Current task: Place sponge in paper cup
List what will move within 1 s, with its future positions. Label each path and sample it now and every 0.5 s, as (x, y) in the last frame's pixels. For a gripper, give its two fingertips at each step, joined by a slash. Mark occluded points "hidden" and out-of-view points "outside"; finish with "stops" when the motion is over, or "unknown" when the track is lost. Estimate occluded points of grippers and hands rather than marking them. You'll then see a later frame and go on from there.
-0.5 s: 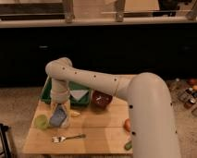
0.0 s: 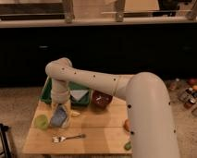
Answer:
robot's right gripper: (68, 118)/(53, 116) (72, 118)/(49, 116) (73, 118)/(50, 115)

